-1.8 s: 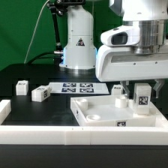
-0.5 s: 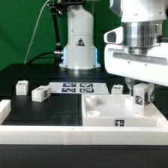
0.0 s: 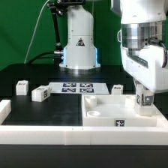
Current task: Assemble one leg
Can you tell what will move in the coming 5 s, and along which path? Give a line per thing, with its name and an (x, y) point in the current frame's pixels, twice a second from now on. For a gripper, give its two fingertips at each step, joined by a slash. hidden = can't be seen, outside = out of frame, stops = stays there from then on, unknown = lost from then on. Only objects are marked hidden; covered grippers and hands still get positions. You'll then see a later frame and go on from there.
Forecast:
gripper: (141, 96)/(146, 101) (142, 96)/(148, 102) (137, 95)/(160, 102) (131, 96)/(161, 97) (133, 97)/(156, 97) (138, 97)/(151, 97) (138, 96)/(150, 99) (142, 96)/(148, 100) (141, 95)/(150, 101) (136, 95)/(158, 102) (131, 96)/(160, 99)

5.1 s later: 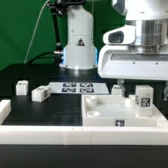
gripper: (129, 97)/(160, 99) (129, 98)/(155, 97) (135, 98)/(149, 98) (137, 98)/(149, 100) (139, 97)/(147, 101) (142, 97)/(145, 101) (139, 95)/(150, 103) (134, 96)/(159, 101) (131, 98)/(161, 99) (132, 99)/(158, 99) (138, 99)/(152, 99)

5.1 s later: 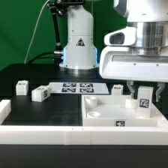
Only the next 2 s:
gripper: (138, 99)/(152, 100) (139, 99)/(149, 101) (143, 98)/(148, 102) (146, 99)/(145, 103) (142, 97)/(150, 105)

